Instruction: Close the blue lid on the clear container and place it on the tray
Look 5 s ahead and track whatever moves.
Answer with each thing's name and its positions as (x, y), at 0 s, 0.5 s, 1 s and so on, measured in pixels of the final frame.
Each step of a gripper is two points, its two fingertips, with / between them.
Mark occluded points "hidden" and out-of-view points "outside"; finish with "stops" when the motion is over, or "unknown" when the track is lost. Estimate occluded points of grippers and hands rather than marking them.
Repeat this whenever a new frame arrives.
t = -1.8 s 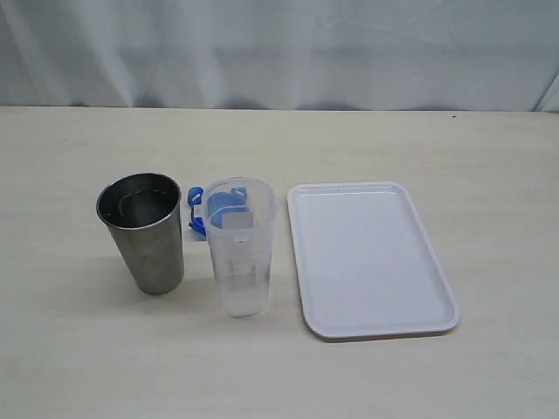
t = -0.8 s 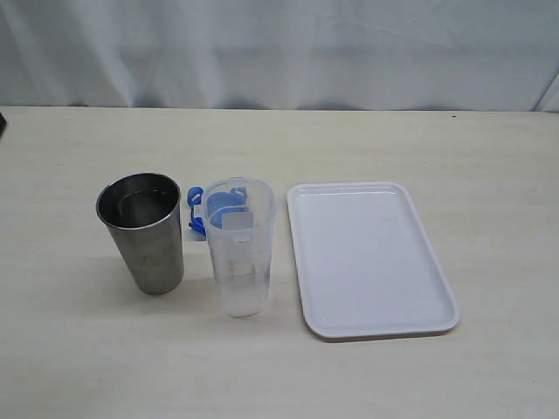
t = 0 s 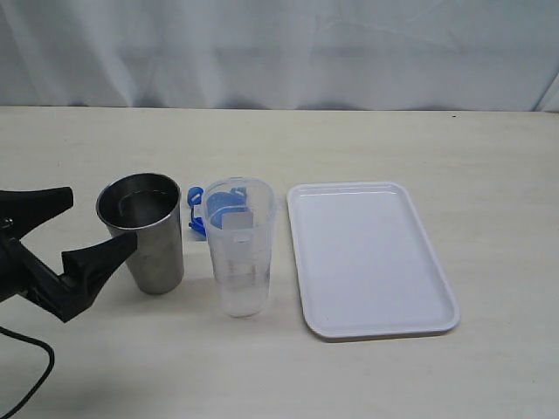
robot's left gripper: (73, 193)/(133, 236) (75, 203)/(136, 243) (95, 226)/(151, 266) (117, 210)/(167, 254) (134, 204)/(181, 243) (135, 204)/(182, 243) (139, 192)/(186, 233) stops

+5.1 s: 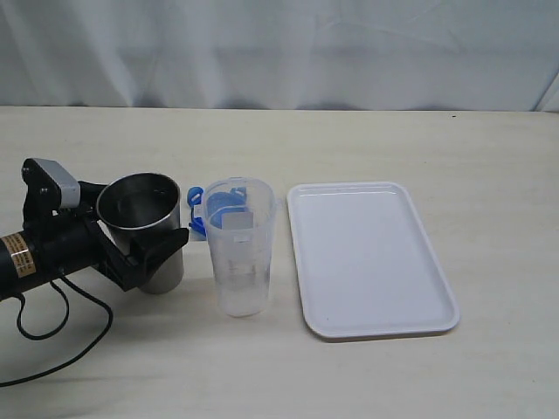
stainless steel cup: (143, 232) (143, 231) (143, 229) (142, 220) (141, 211) (140, 192) (145, 169) (157, 165) (169, 161) (171, 151) (170, 135)
robot's left gripper: (141, 192)/(187, 233) (141, 192)/(187, 233) (150, 197)/(184, 232) (155, 202)/(188, 238) (152, 195)/(185, 232) (144, 152)/(180, 193) (171, 120)/(205, 160) (185, 126)/(219, 170) (180, 125)/(213, 179) (178, 119)/(211, 175) (180, 105)/(215, 163)

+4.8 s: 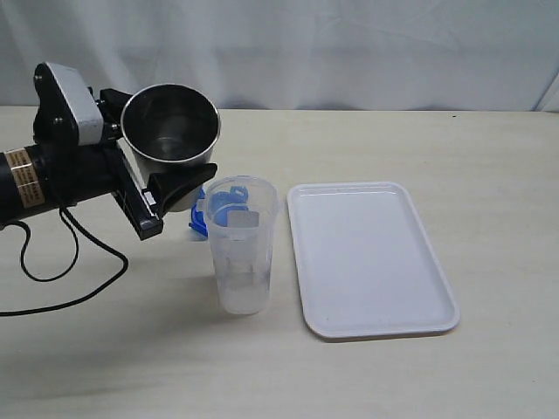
stainless steel cup: (170, 145) (170, 120) (181, 137) (183, 142) (182, 146) (182, 145) (179, 137) (177, 126) (180, 123) (187, 129) (196, 135)
robot's left gripper: (180, 110)/(215, 167) (180, 82)/(217, 140) (194, 104)/(223, 168) (199, 109)/(223, 178) (196, 115)/(217, 185) (195, 109)/(215, 181) (191, 101)/(214, 173) (189, 93)/(214, 164) (188, 86)/(214, 157) (207, 98)/(228, 169) (205, 101)/(224, 171)

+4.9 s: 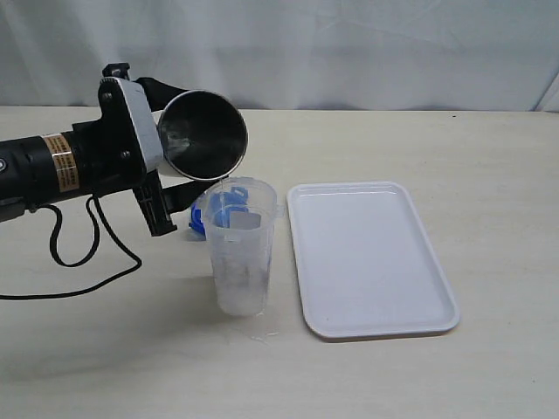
stainless steel cup: (197, 135) (195, 134) (194, 134) (177, 130) (148, 123) (118, 114) (93, 110) (114, 136) stops
robot's left gripper: (206, 100)/(226, 171) (203, 96)/(221, 167) (203, 94)/(219, 165) (203, 94)/(219, 165) (196, 98)/(225, 163) (97, 71)/(147, 99) (87, 76)/(134, 89) (107, 108)/(149, 121) (106, 110)/(148, 123) (103, 117)/(148, 130) (102, 152)/(147, 164)

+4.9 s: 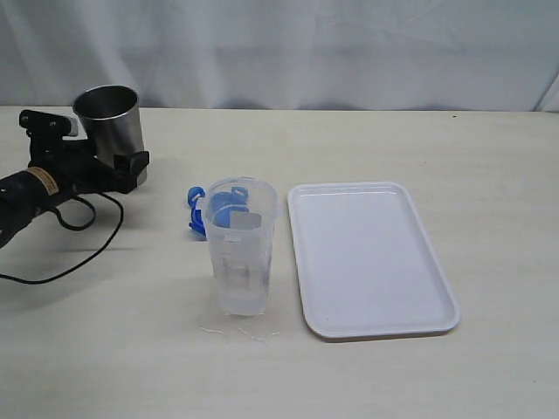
blue lid: (218, 213) (218, 213) (218, 213) (218, 213) (218, 213) (218, 213) (218, 213) (218, 212) (218, 210) (207, 211) (183, 231)
robot's left gripper: (103, 143)/(148, 155) (96, 178)/(142, 187) (112, 183)/(154, 193) (174, 187)/(203, 200) (182, 171)/(214, 183) (189, 191)/(214, 195) (189, 193)/(213, 198) (190, 188)/(214, 192) (191, 193)/(209, 195) (194, 195)/(200, 196) (162, 213)/(169, 215)

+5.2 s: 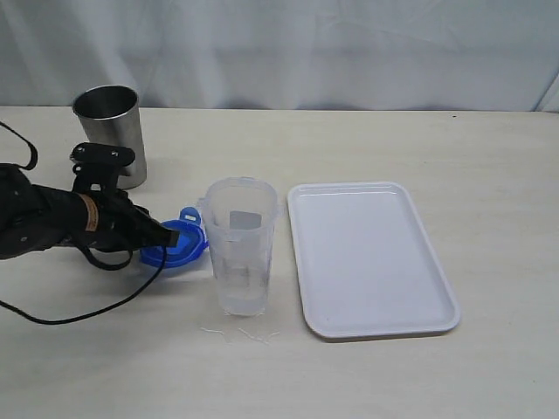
blue lid: (174, 243) (128, 259) (128, 271) (129, 276) (131, 276) (136, 277) (136, 278) (131, 261) (143, 207) (166, 130) (170, 82)
robot's left gripper: (151, 227)/(157, 229) (97, 245)/(105, 245) (84, 252)/(111, 255) (64, 264)/(96, 266) (69, 259)/(93, 261) (89, 261)/(104, 262) (88, 266)/(103, 268) (96, 261)/(98, 262) (100, 189)/(102, 189) (127, 110)/(129, 111) (142, 37)/(144, 38)

